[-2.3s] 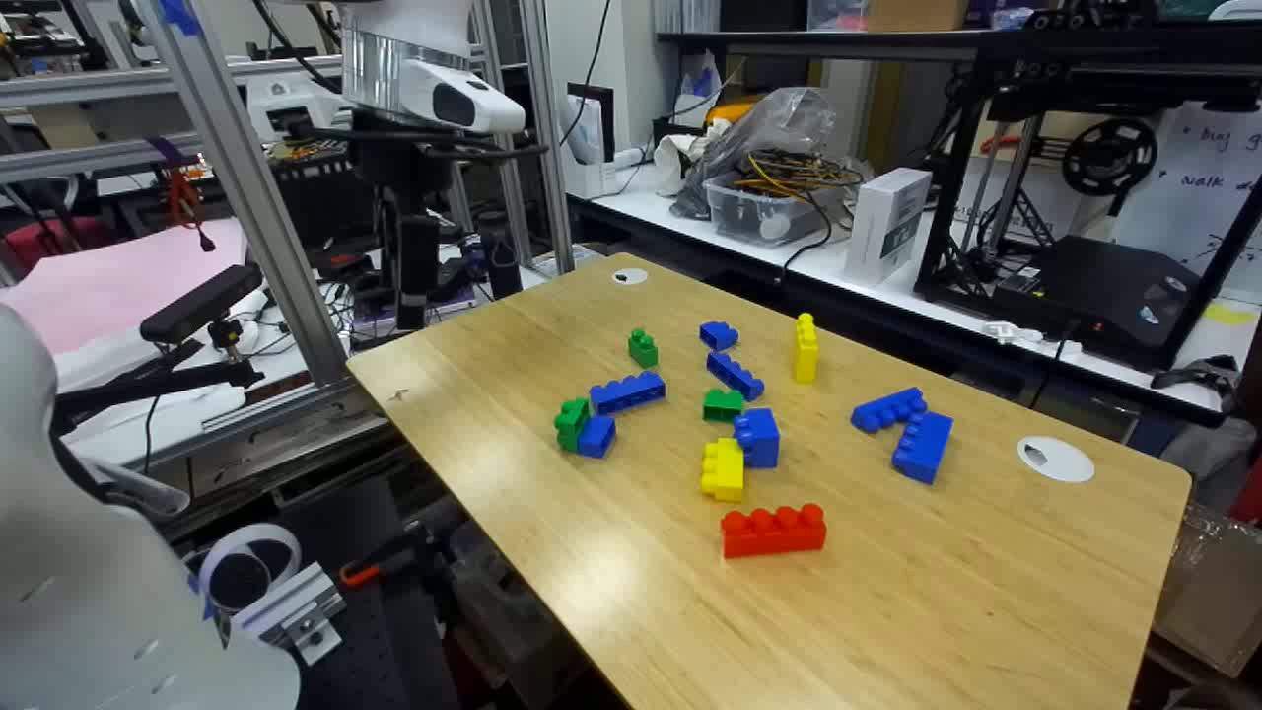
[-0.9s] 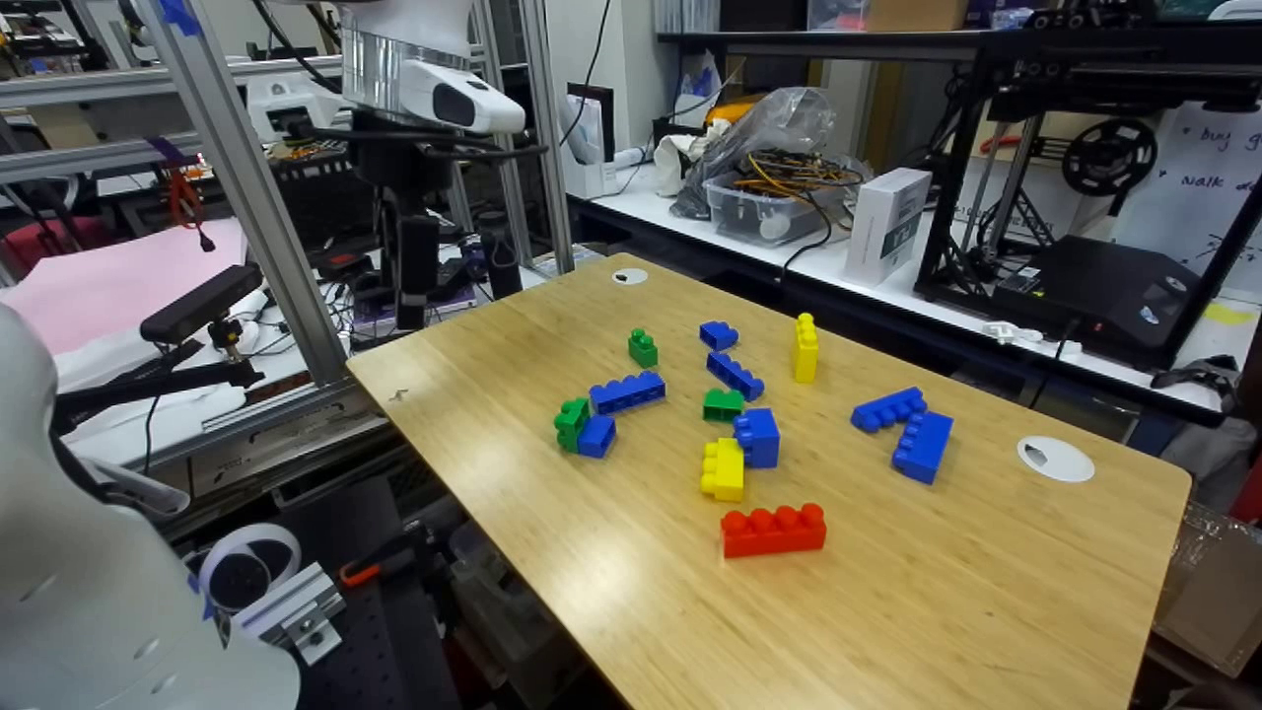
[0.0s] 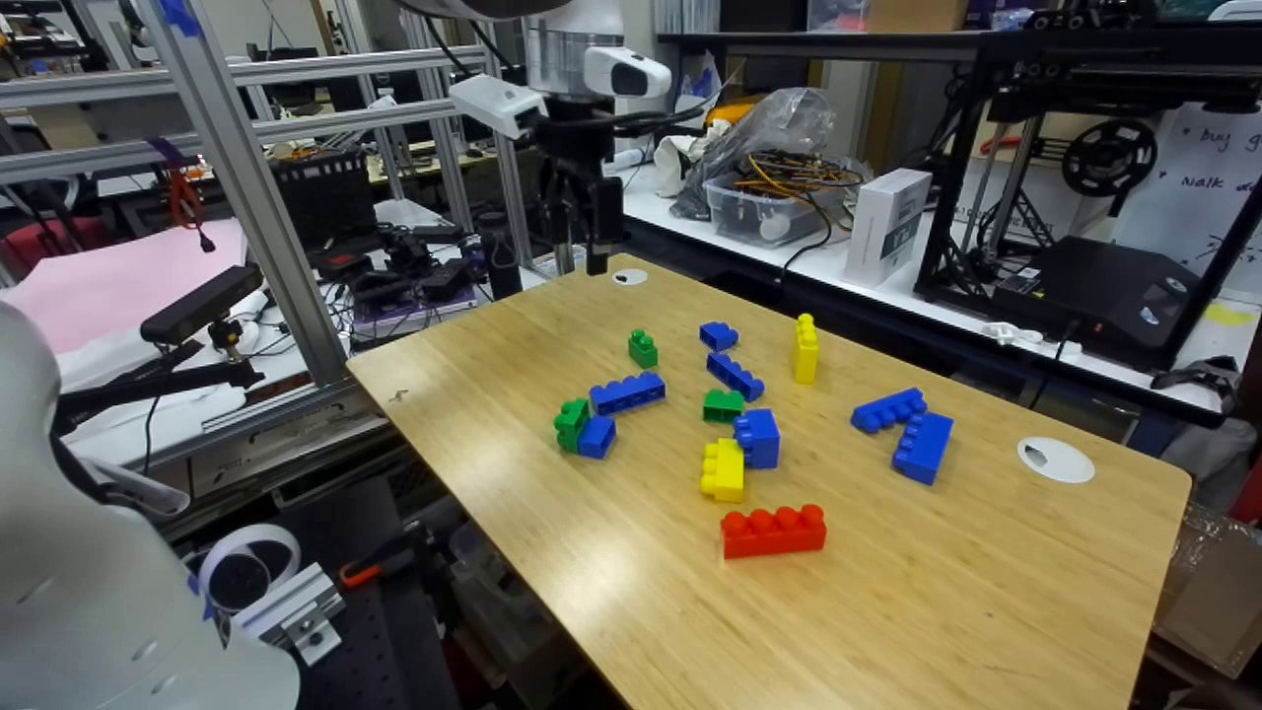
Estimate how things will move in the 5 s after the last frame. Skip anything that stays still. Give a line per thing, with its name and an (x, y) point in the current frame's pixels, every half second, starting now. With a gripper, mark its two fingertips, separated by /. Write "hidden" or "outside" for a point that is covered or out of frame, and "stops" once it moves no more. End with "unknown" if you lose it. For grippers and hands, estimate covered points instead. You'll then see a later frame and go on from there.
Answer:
gripper: (599, 270)/(562, 243) (690, 259)/(637, 239) (745, 273)/(689, 253) (746, 269)/(690, 250) (797, 247)/(737, 238) (820, 272)/(759, 269) (822, 279)/(765, 276) (825, 276)/(768, 273) (830, 305)/(774, 300) (838, 325)/(784, 322) (826, 336)/(775, 333)

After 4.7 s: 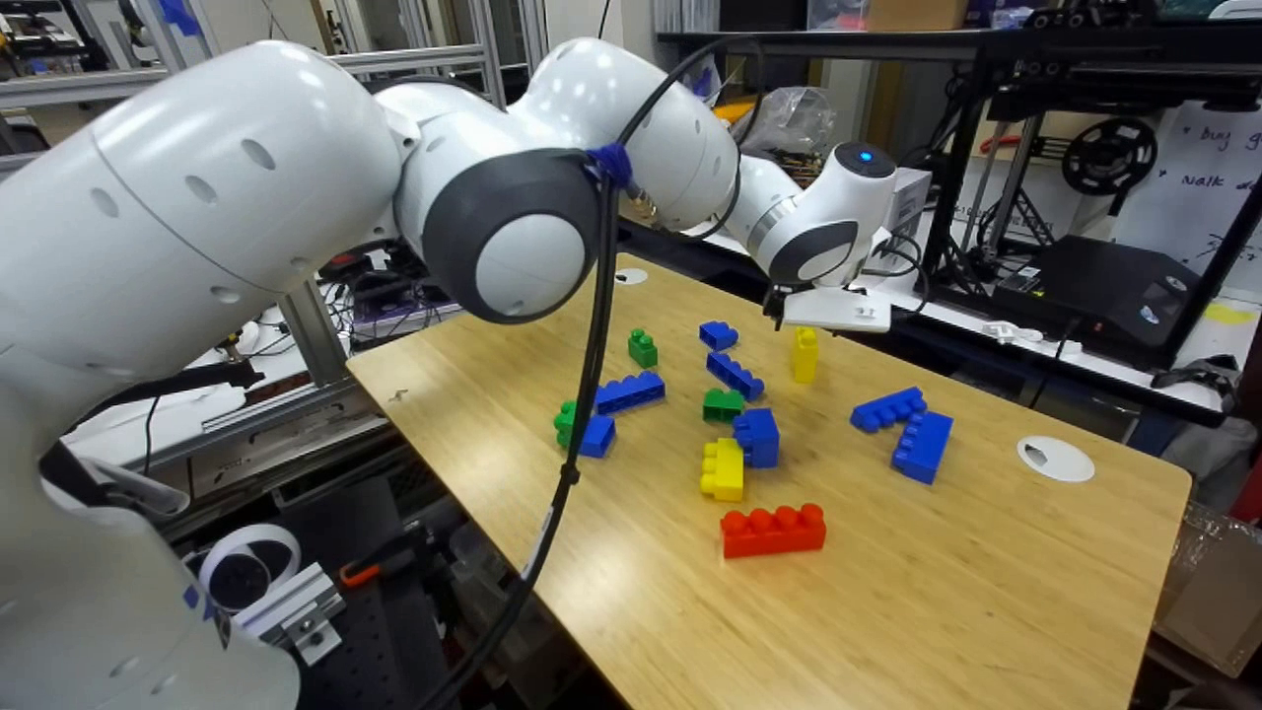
long yellow brick: (805, 351) (805, 351) (805, 351) (805, 351) (803, 352) (801, 352) (799, 353) (805, 317) (812, 281) (798, 298) (757, 318)
short yellow brick: (805, 343) (805, 343) (805, 343) (805, 343) (801, 347) (798, 351) (795, 355) (799, 320) (804, 285) (791, 303) (752, 323)
gripper: (832, 331)/(780, 328) (825, 335)/(775, 334) (826, 339)/(776, 337) (827, 338)/(777, 337) (826, 341)/(777, 340) (826, 350)/(778, 351) (810, 352)/(786, 353) (802, 337)/(784, 337) (823, 276)/(804, 278) (810, 303)/(790, 302) (779, 309)/(758, 307)

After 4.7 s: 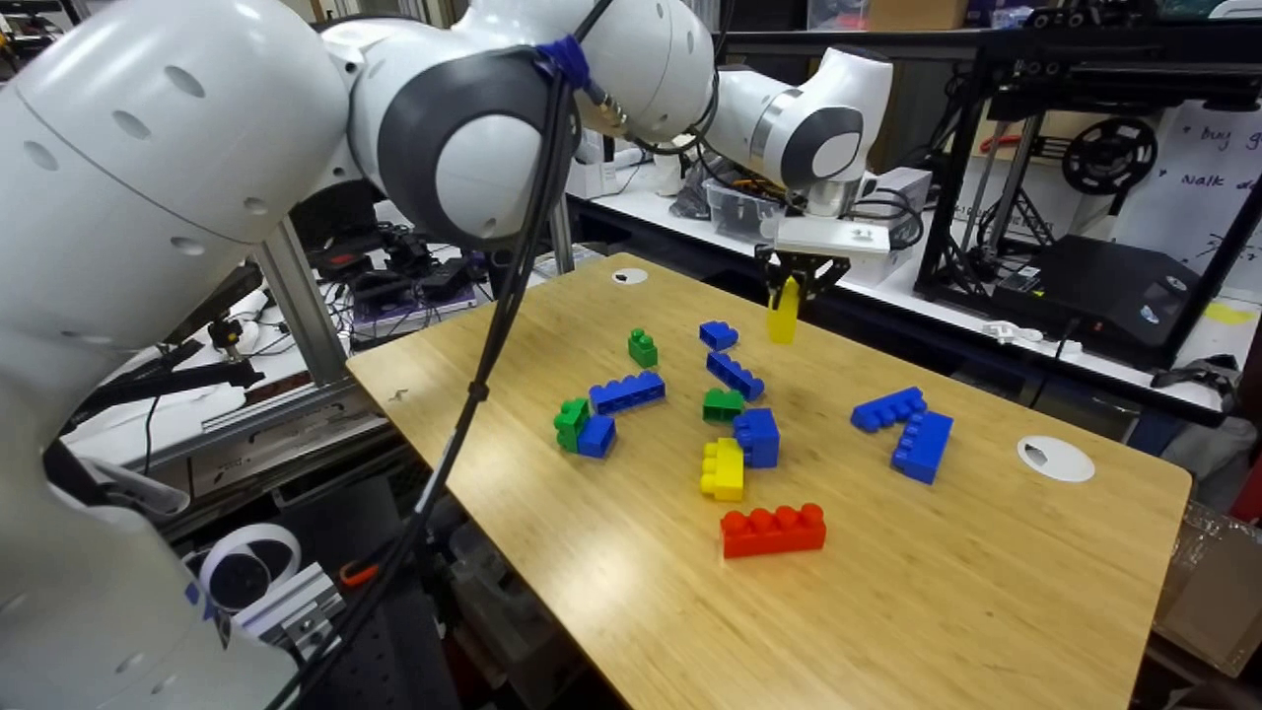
long yellow brick: (785, 312) (733, 323) (684, 363) (668, 392) (669, 400) (664, 400) (657, 399) (662, 400) (673, 402) (683, 404) (699, 398)
short yellow brick: (779, 318) (729, 329) (675, 365) (657, 391) (657, 396) (652, 394) (643, 390) (648, 391) (659, 394) (669, 396) (685, 392)
gripper: (799, 309)/(778, 307) (752, 318)/(730, 314) (685, 364)/(664, 357) (682, 395)/(663, 385) (684, 404)/(665, 394) (670, 404)/(653, 393) (663, 403)/(648, 391) (682, 401)/(666, 390) (684, 404)/(669, 393) (692, 414)/(676, 403) (709, 407)/(693, 397)

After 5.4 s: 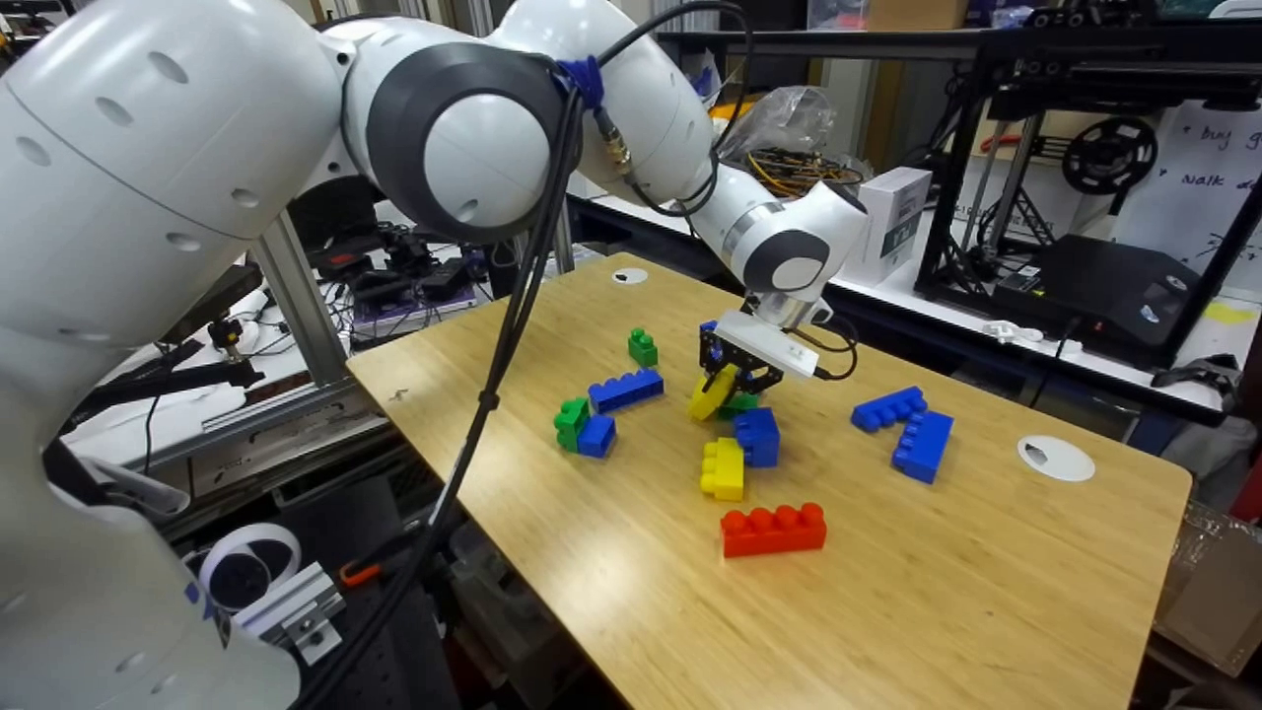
long yellow brick: (714, 392) (705, 381) (688, 386) (671, 392) (663, 399) (681, 408) (716, 401) (715, 372) (684, 366) (650, 395) (663, 405)
short yellow brick: (702, 392) (695, 383) (677, 383) (658, 384) (649, 388) (667, 401) (706, 402) (706, 375) (673, 363) (637, 382) (652, 394)
short green brick: (738, 404) (745, 404) (745, 404) (745, 404) (745, 404) (745, 404) (753, 405) stops
gripper: (725, 402)/(707, 393) (715, 391)/(698, 383) (670, 366)/(654, 356) (649, 395)/(636, 382) (674, 412)/(659, 399) (687, 419)/(671, 407) (724, 411)/(705, 403) (728, 391)/(709, 384) (687, 352)/(670, 345) (640, 406)/(626, 394) (677, 431)/(660, 420)

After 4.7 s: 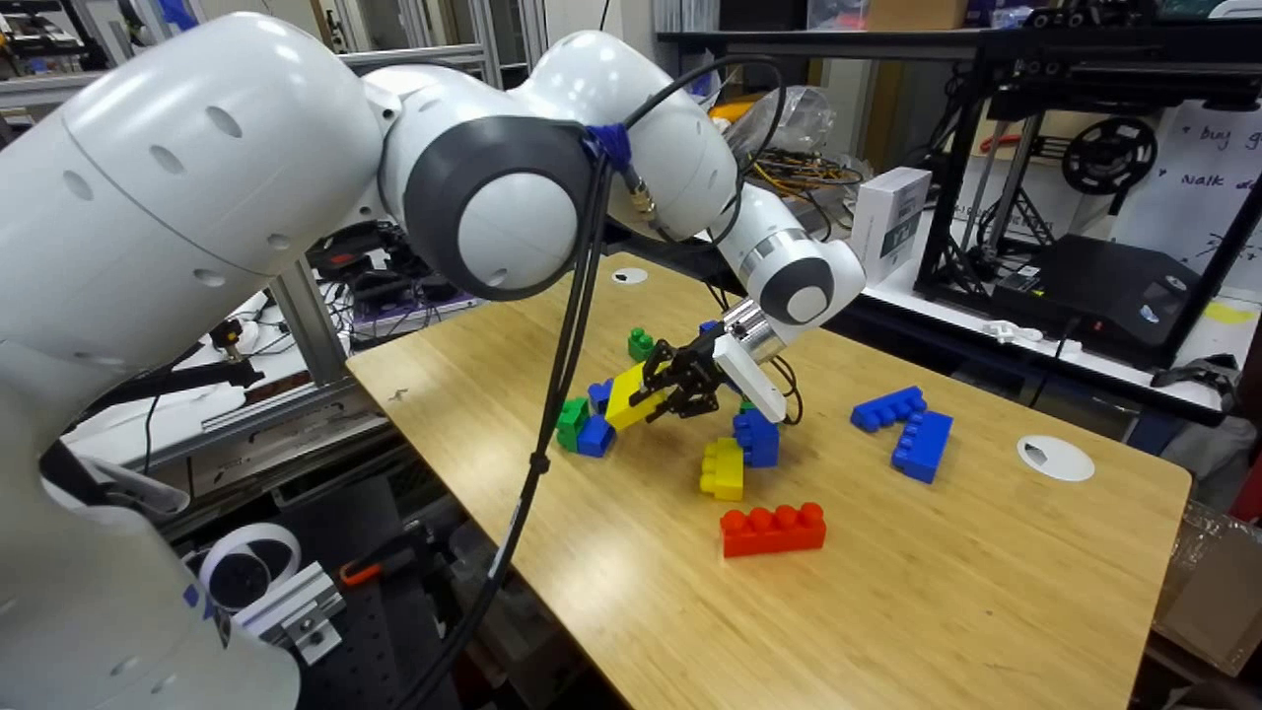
long yellow brick: (639, 404) (675, 406) (712, 407) (748, 408) (783, 408) (802, 410) (811, 412) (811, 410) (777, 391) (746, 364) (732, 361)
short yellow brick: (625, 389) (666, 396) (707, 404) (748, 411) (788, 413) (812, 414) (826, 414) (836, 414) stops
short green brick: (759, 406) (765, 408) (770, 409) (783, 412) (824, 422) (851, 429) (870, 435) (885, 440) stops
square blue brick: (757, 438) (762, 440) (767, 442) (773, 445) (781, 451) stops
gripper: (645, 419)/(631, 406) (687, 427)/(669, 417) (721, 418)/(701, 412) (759, 417)/(737, 414) (775, 418)/(753, 416) (840, 417)/(819, 420) (832, 427)/(812, 433) (819, 415)/(800, 422) (785, 410)/(766, 414) (756, 381)/(736, 381) (740, 376)/(720, 373)

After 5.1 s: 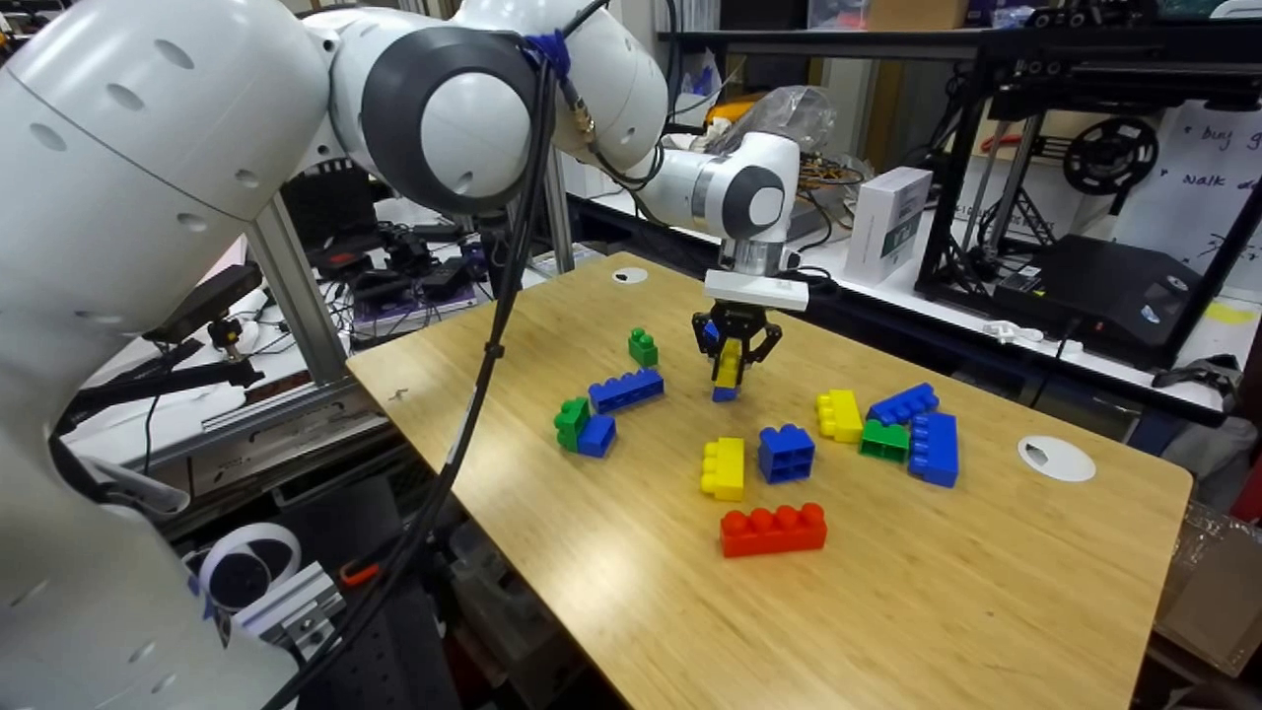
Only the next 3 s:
long yellow brick: (730, 363) (718, 396) (716, 414) stops
gripper: (737, 381)/(717, 378) (727, 414)/(706, 410) (726, 435)/(705, 431) (733, 435)/(696, 427) (750, 374)/(694, 362) (755, 318)/(700, 304) (722, 318)/(668, 304)

